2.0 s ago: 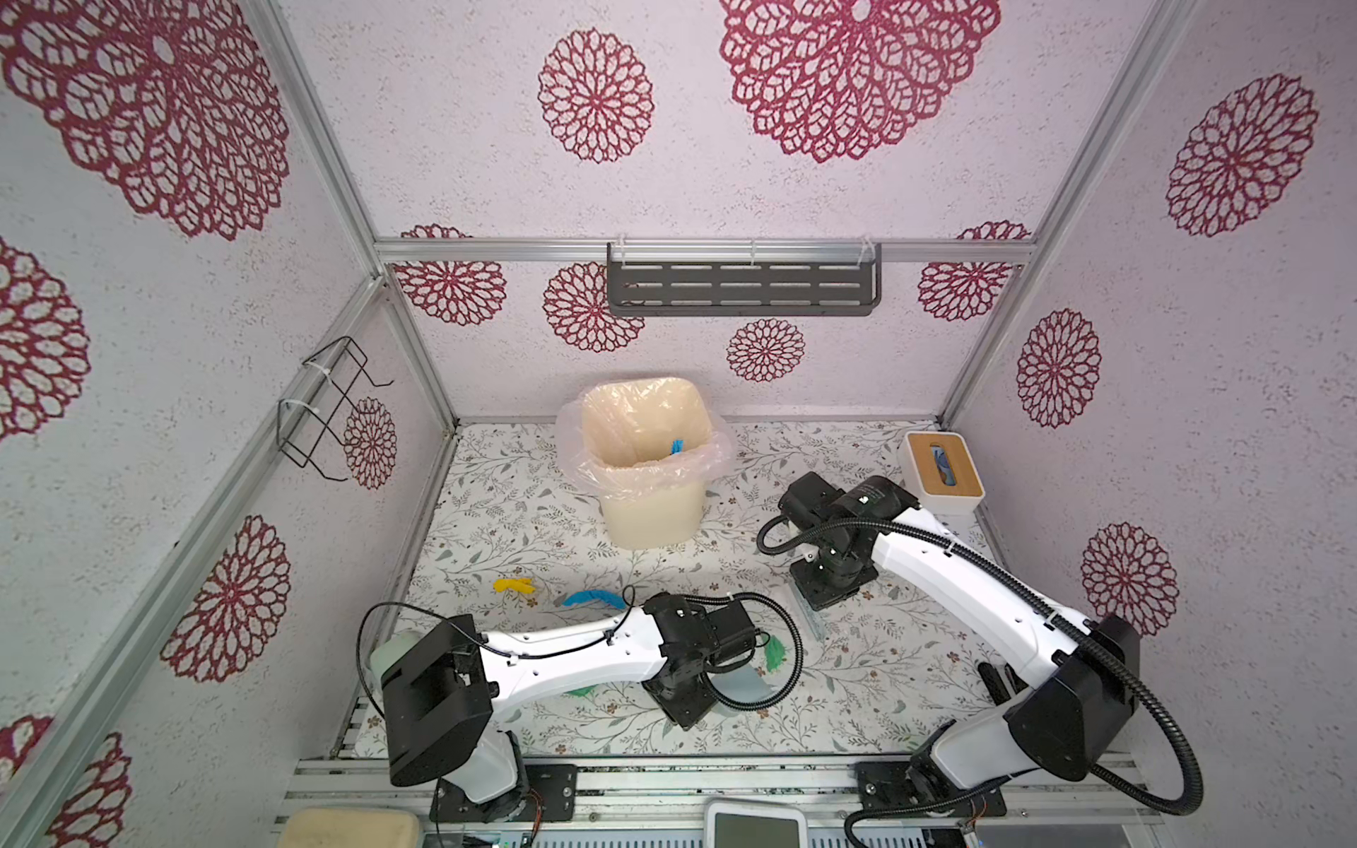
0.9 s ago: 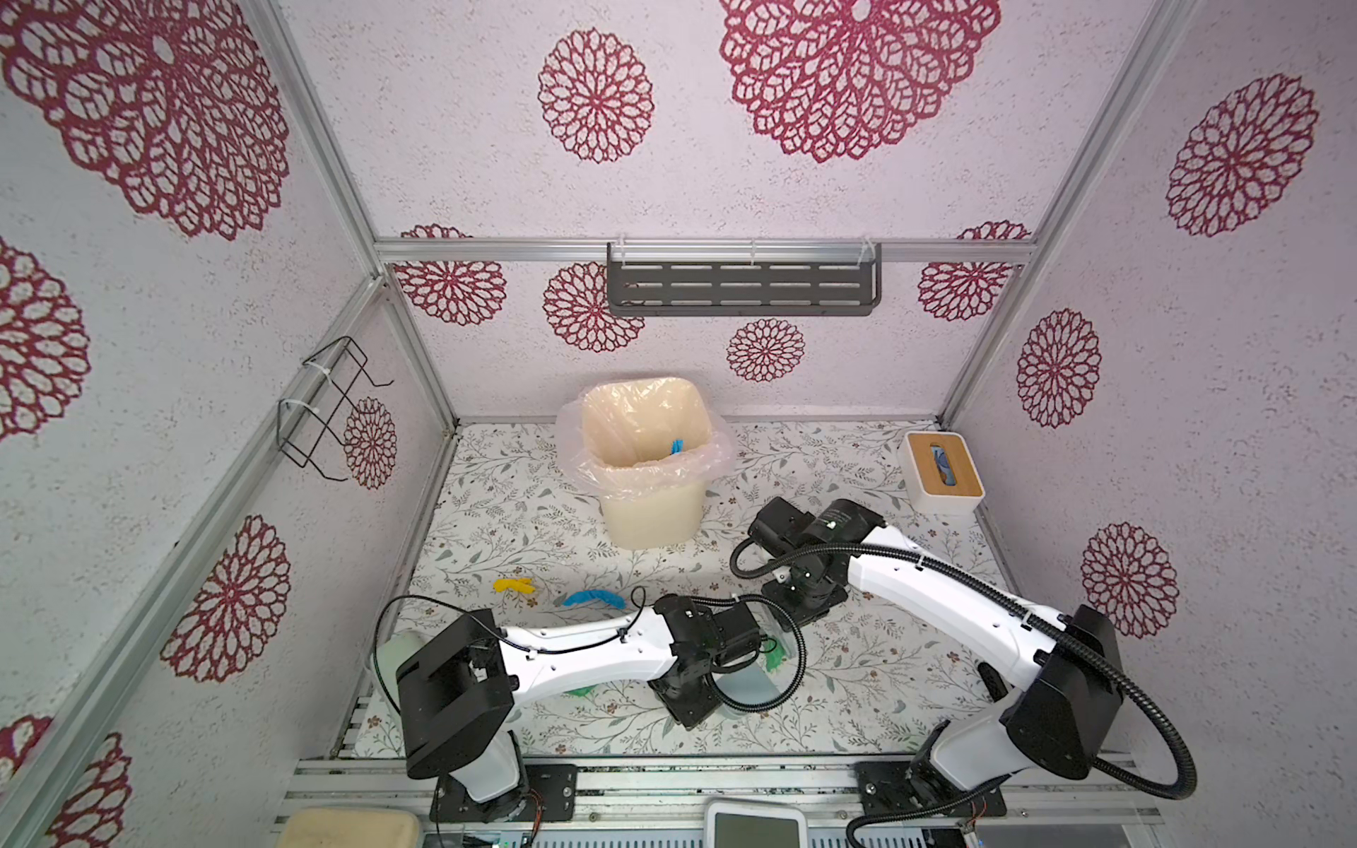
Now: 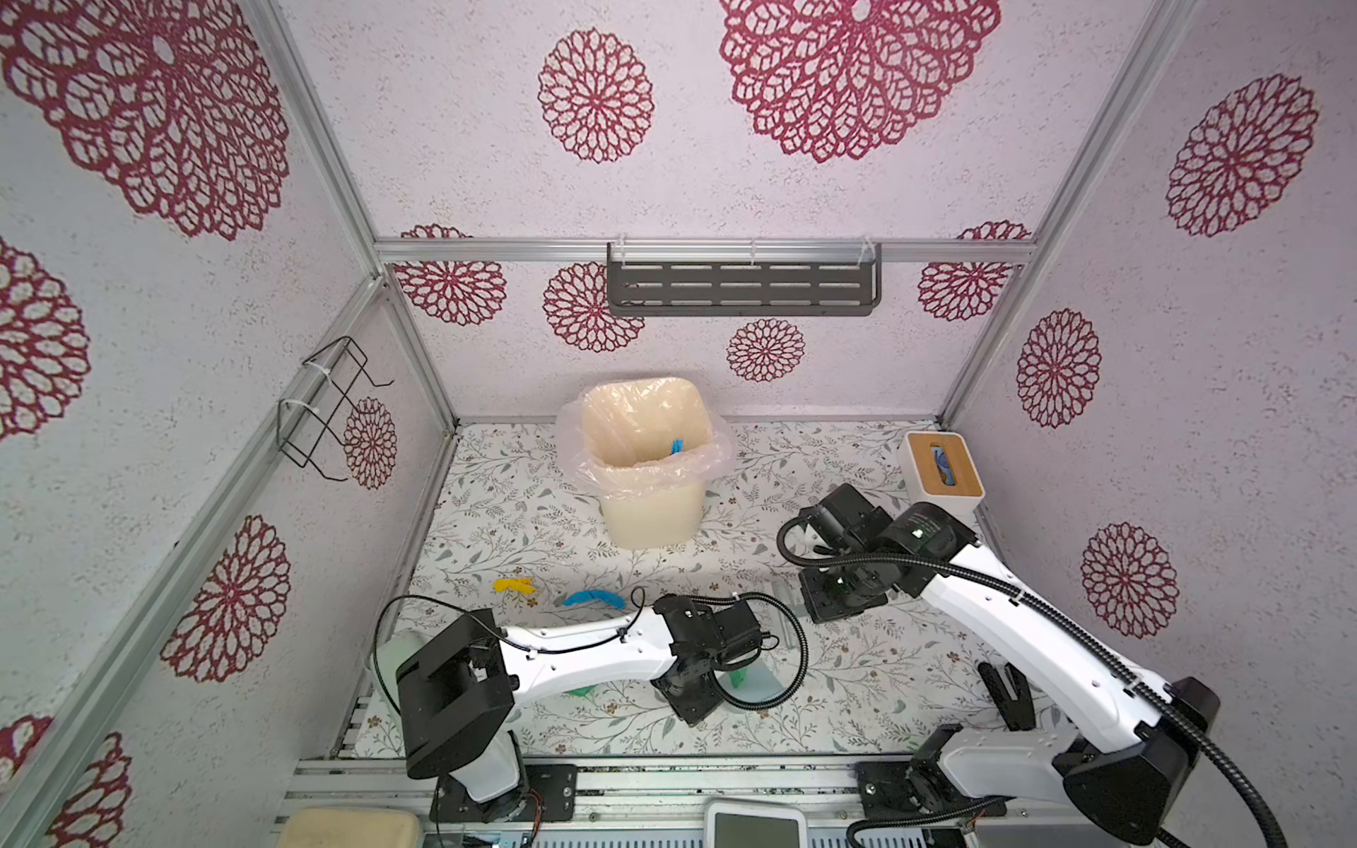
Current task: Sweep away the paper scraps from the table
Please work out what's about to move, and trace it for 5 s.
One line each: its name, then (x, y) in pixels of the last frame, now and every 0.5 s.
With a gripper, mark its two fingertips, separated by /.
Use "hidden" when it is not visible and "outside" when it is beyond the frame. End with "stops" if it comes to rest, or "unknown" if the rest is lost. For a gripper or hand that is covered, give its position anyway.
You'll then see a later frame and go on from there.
light blue dustpan: (746, 672) (749, 638) (736, 582) (676, 508) (595, 457) (574, 423) (588, 413) (620, 418) (630, 418) hidden (615, 396)
light blue hand brush: (799, 602) (823, 602) (838, 601) (838, 600) (840, 600) (842, 598) (842, 598) (842, 599) (844, 603) (842, 606) (836, 612)
green paper scrap: (740, 674) (748, 630) (736, 575) (671, 512) (586, 463) (567, 427) (587, 417) (613, 424) hidden hidden hidden
robot's left gripper: (686, 700)/(692, 708) (692, 670)/(698, 678) (686, 623)/(694, 632) (612, 555)/(622, 561) (541, 511)/(552, 514) (531, 473)/(542, 476) (540, 444)/(548, 450) (548, 436)/(555, 443) (556, 416)/(560, 426) (565, 409)/(567, 418) (557, 402)/(559, 411)
robot's right gripper: (810, 608)/(815, 607) (853, 603)/(857, 603) (861, 606)/(866, 606) (865, 598)/(870, 598) (869, 602)/(873, 602) (873, 604)/(878, 604) (873, 604)/(877, 604) (873, 605)/(878, 606) (875, 609)/(879, 610) stops

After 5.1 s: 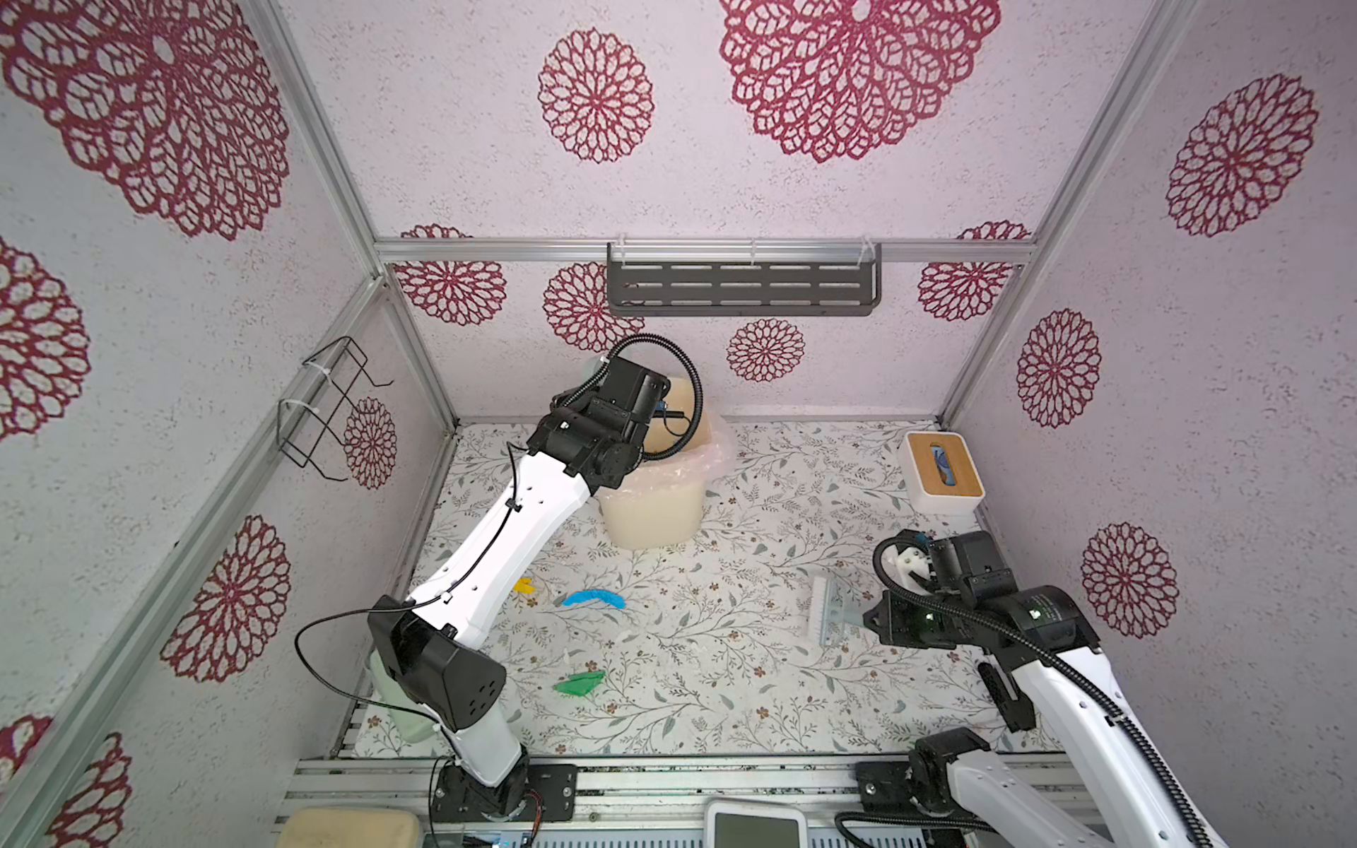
light blue dustpan: (615, 396) (621, 402) (642, 438) (657, 452) (659, 455) (656, 483) (650, 524) (654, 566) (664, 608) (689, 648) (709, 678)
light blue hand brush: (835, 613) (770, 617) (651, 625) (565, 646) (560, 669) (613, 671) (676, 663) (722, 654) (759, 642) (785, 622) (818, 623)
green paper scrap: (579, 683) (579, 683) (579, 683) (579, 683) (588, 683) (623, 678) (671, 671) (715, 668) (750, 665) stops
robot's left gripper: (561, 406)/(564, 415) (566, 454)/(574, 462) (590, 503)/(600, 509) (612, 521)/(621, 526) (613, 519)/(622, 524) (614, 546)/(623, 550) (609, 593)/(618, 598) (603, 628)/(613, 632) (622, 664)/(631, 669) (632, 686)/(640, 692) (642, 721)/(649, 729)
robot's right gripper: (867, 621)/(872, 621) (808, 626)/(812, 627) (694, 626)/(697, 626) (601, 637)/(603, 637) (592, 651)/(595, 651) (662, 657)/(665, 657) (717, 659)/(721, 659) (718, 649)/(722, 649) (789, 643)/(793, 643) (818, 612)/(823, 611) (835, 620)/(840, 619)

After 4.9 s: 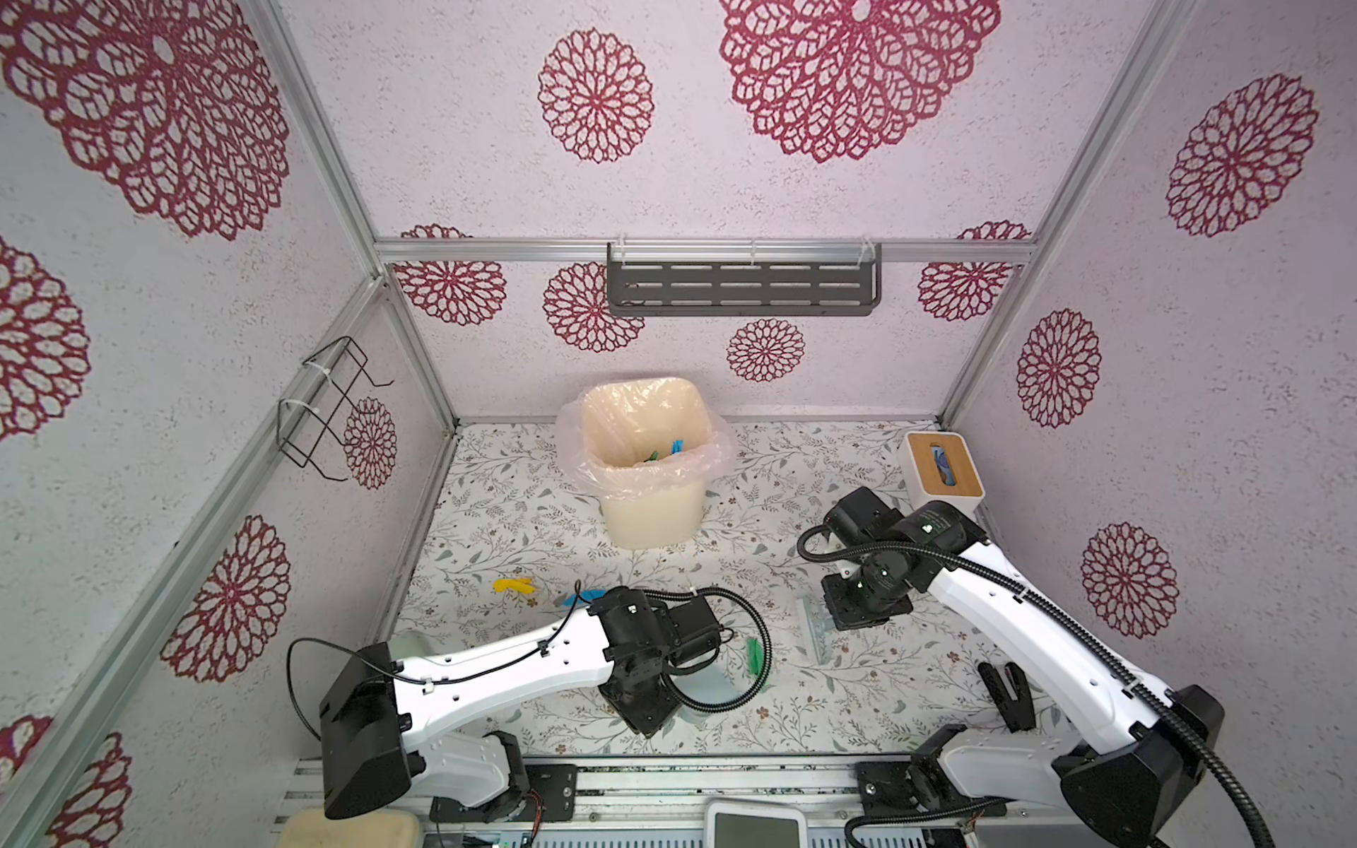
light blue dustpan: (706, 678) (719, 678) (728, 678) (731, 677) (732, 675) (733, 666) (723, 636) (680, 564) (637, 492) (602, 449) (603, 421)
light blue hand brush: (821, 625) (808, 612) (800, 607) (781, 617) (759, 626) (776, 598) (789, 577) (799, 590) (809, 603) stops
green paper scrap: (755, 657) (759, 663) (759, 667) (759, 666) (730, 678) (734, 664) (727, 635) (682, 563) (637, 492) (599, 455) (597, 429)
robot's left gripper: (640, 716)/(647, 724) (648, 716)/(654, 724) (663, 704)/(669, 712) (666, 702)/(672, 710) (669, 700)/(675, 709) (675, 688)/(682, 696) (669, 661)/(676, 669) (659, 609)/(667, 617) (589, 537)/(600, 542) (552, 489)/(562, 492) (552, 456)/(560, 461)
robot's right gripper: (839, 620)/(844, 619) (818, 605)/(823, 604) (810, 605)/(815, 603) (792, 619)/(797, 617) (751, 624)/(755, 622) (790, 601)/(795, 600) (834, 573)/(839, 573) (853, 602)/(857, 603) (848, 610)/(852, 611) stops

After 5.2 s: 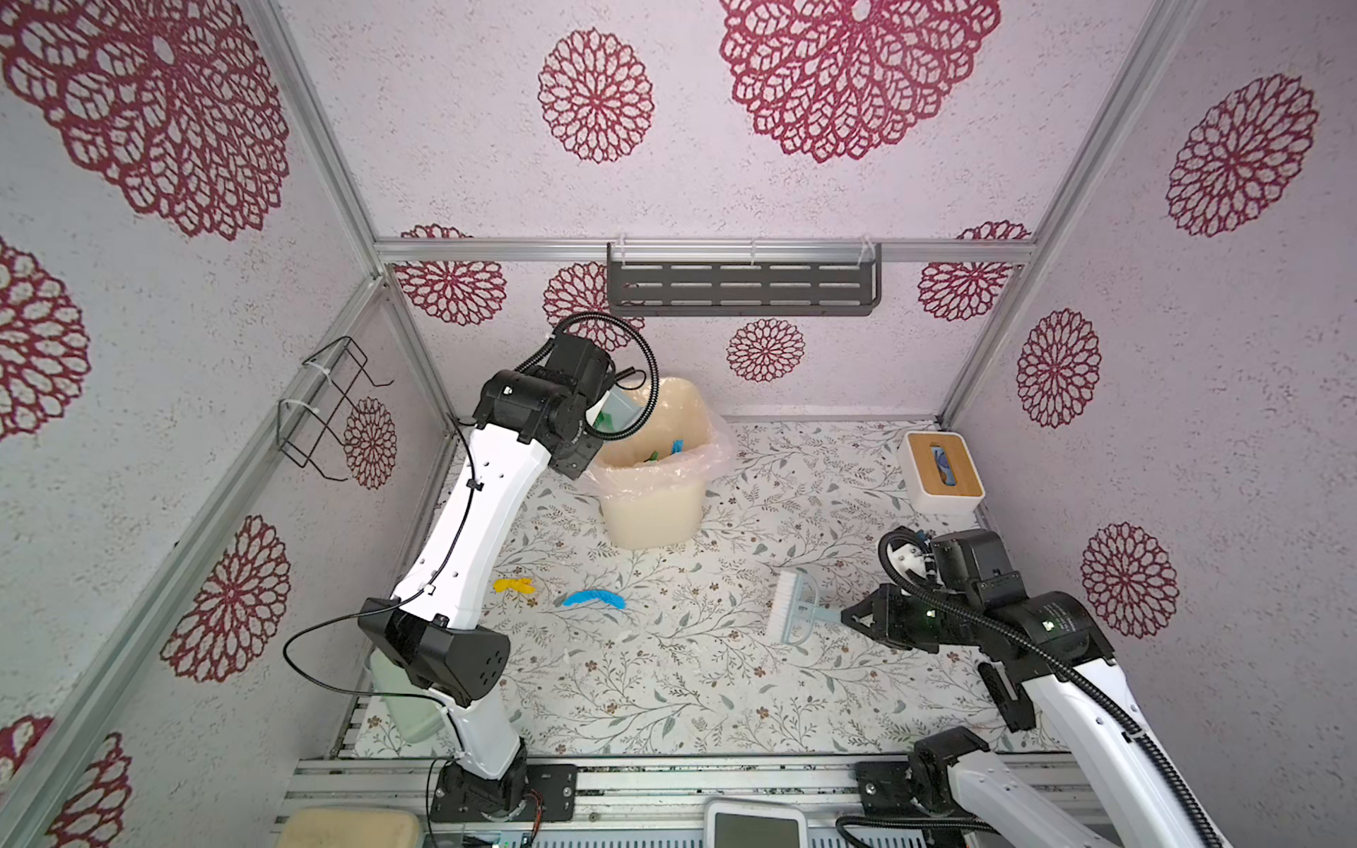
light blue dustpan: (608, 411) (625, 413) (642, 416) (630, 409) (624, 418) (624, 443) (629, 477) (630, 495) (634, 507) (641, 516) (652, 521)
light blue hand brush: (804, 611) (804, 611) (804, 611) (802, 616) (789, 622) (741, 622) (654, 609) (599, 604) (601, 609) (642, 614) (654, 603)
blue paper scrap: (592, 598) (592, 598) (592, 598) (592, 598) (592, 598) (592, 598) (592, 598) (592, 598) (609, 595) (653, 595) (678, 605)
robot's left gripper: (553, 445)/(562, 451) (565, 442)/(569, 451) (566, 424)/(570, 434) (574, 424)/(579, 432) (573, 448)/(582, 454) (572, 503)/(583, 508) (584, 544)/(594, 548) (585, 556)/(595, 560) (586, 572)/(595, 577) (593, 575)/(602, 580) (601, 577)/(610, 582)
robot's right gripper: (844, 617)/(848, 619) (845, 615)/(849, 617) (845, 615)/(848, 616) (844, 616)/(847, 618) (834, 624)/(837, 625) (786, 631)/(790, 632) (689, 611)/(692, 611) (628, 596)/(630, 597) (618, 601)/(620, 602) (682, 621)/(684, 622) (683, 583)/(686, 584)

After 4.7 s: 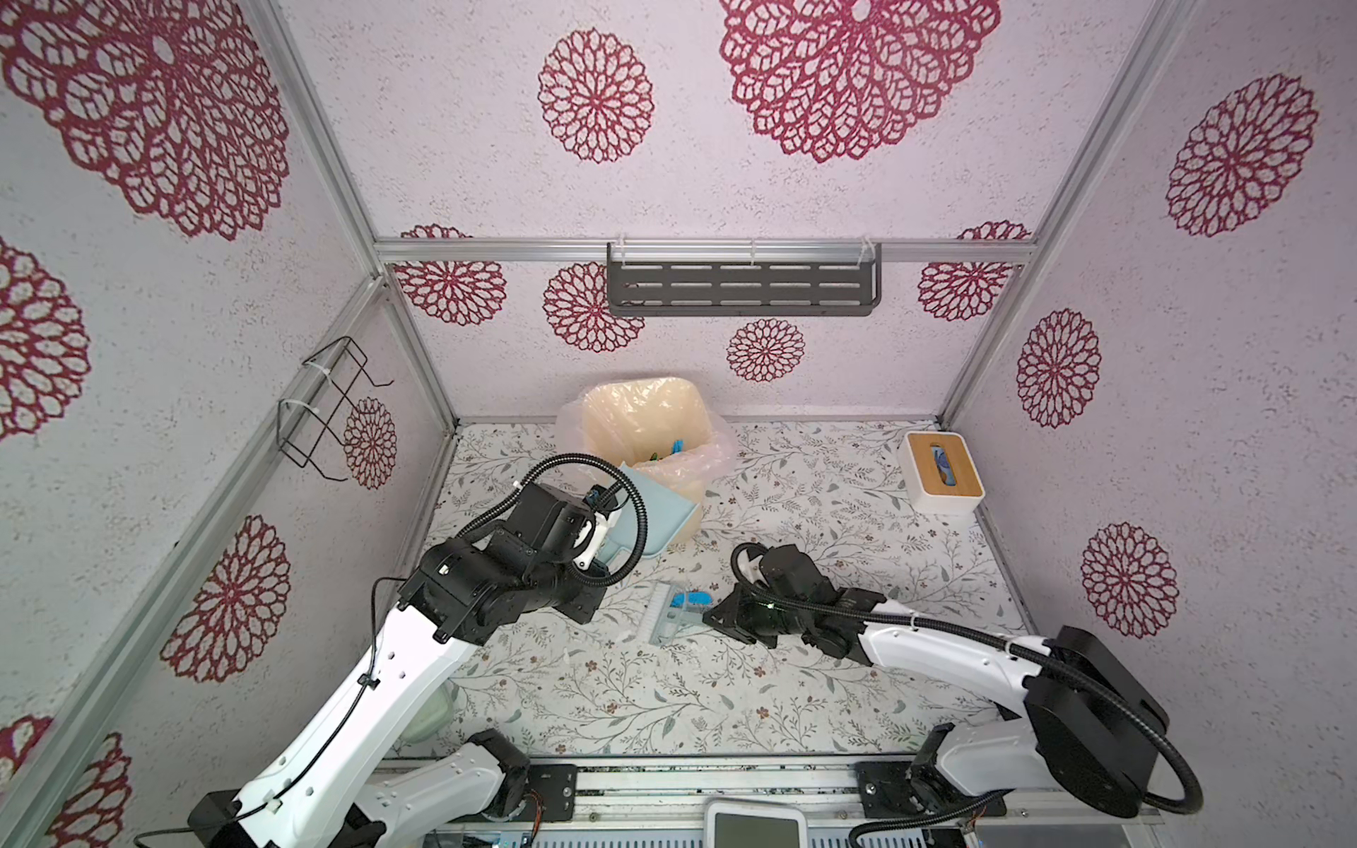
light blue dustpan: (645, 517) (657, 524) (666, 530) (704, 570) (706, 617) (724, 641) (742, 647) stops
light blue hand brush: (672, 615) (642, 596) (712, 621) (784, 630) (833, 604) (838, 581) (829, 570) (829, 581) (821, 585) (773, 597) (774, 597)
blue paper scrap: (687, 600) (672, 608) (717, 611) (784, 623) (776, 625) (776, 625) (776, 625) (776, 625) (776, 625) (764, 643) (753, 648)
robot's left gripper: (596, 575)/(605, 580) (606, 580)/(615, 585) (620, 576)/(629, 582) (647, 616)/(654, 623) (647, 653)/(655, 660) (657, 670)/(663, 678) (675, 676)/(681, 684) (682, 677)/(688, 685) stops
robot's right gripper: (704, 618)/(707, 620) (681, 590)/(684, 592) (751, 627)/(754, 629) (820, 633)/(823, 635) (857, 603)/(862, 604) (856, 580)/(861, 579) (845, 567)/(850, 566) (842, 571)/(847, 570) (833, 578)/(837, 576) (787, 596)/(791, 594) (765, 600)/(769, 599)

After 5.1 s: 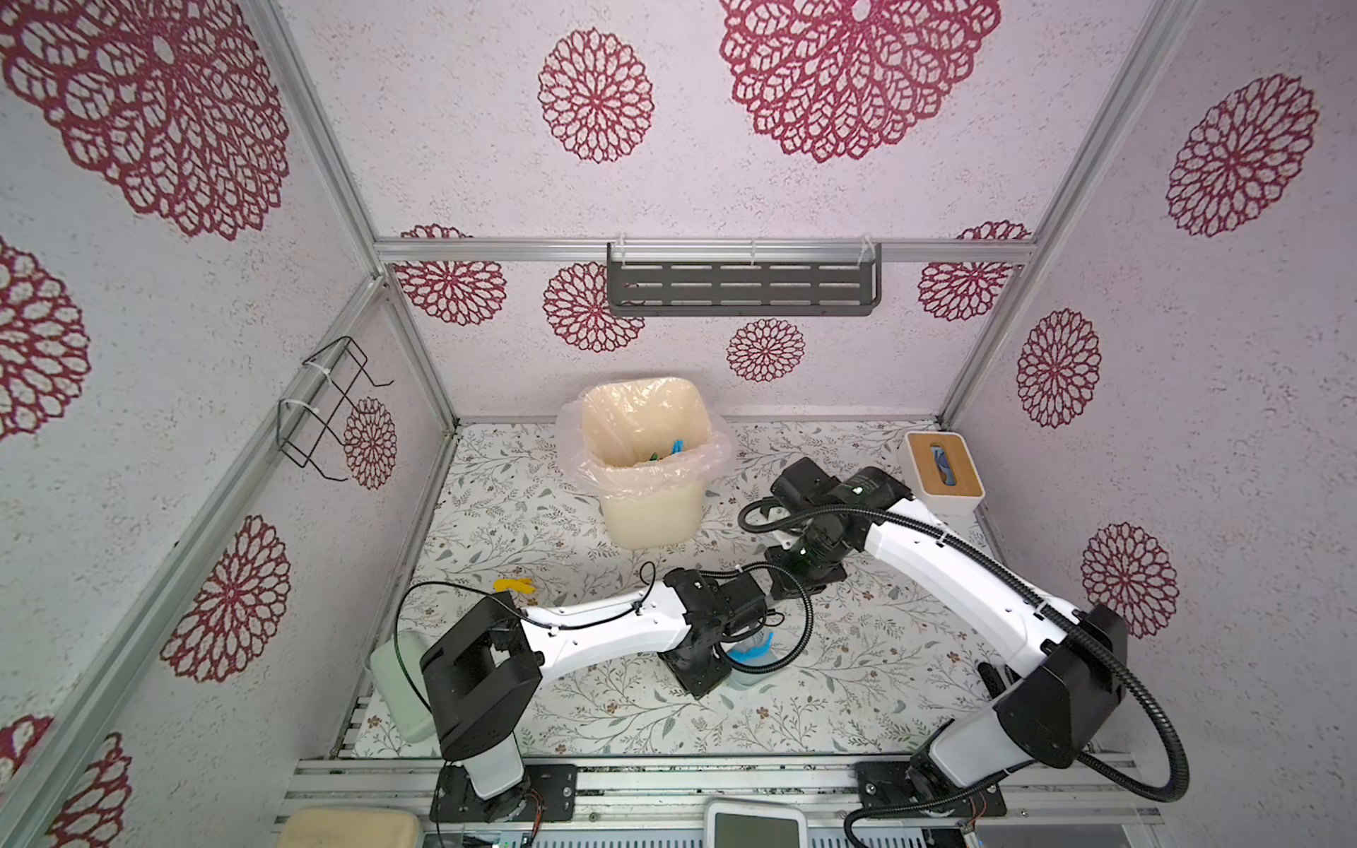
light blue dustpan: (751, 649) (749, 649) (749, 649) (746, 647) (746, 633) (743, 594) (715, 542) (668, 492) (621, 442) (612, 422) (625, 422)
light blue hand brush: (776, 596) (797, 606) (774, 606) (795, 591) (821, 585) (828, 593) (814, 595) (808, 595) (802, 594) (798, 601) (797, 611)
blue paper scrap: (751, 649) (746, 649) (740, 651) (739, 647) (745, 622) (750, 568) (723, 516) (675, 477) (628, 438) (617, 422) (628, 422)
robot's left gripper: (688, 677)/(694, 685) (684, 680)/(690, 688) (683, 680)/(688, 688) (684, 678)/(690, 685) (684, 660)/(690, 668) (687, 619)/(695, 627) (657, 577)/(666, 585) (566, 514)/(576, 518) (540, 471)/(550, 476) (552, 444)/(561, 450) (561, 439)/(565, 447)
robot's right gripper: (777, 594)/(781, 593) (816, 602)/(820, 601) (787, 602)/(791, 601) (813, 597)/(818, 596) (850, 580)/(855, 580) (856, 599)/(861, 599) (846, 594)/(850, 594) (841, 591)/(845, 591) (840, 592)/(843, 593) (840, 606)/(844, 607) (840, 613)/(844, 614)

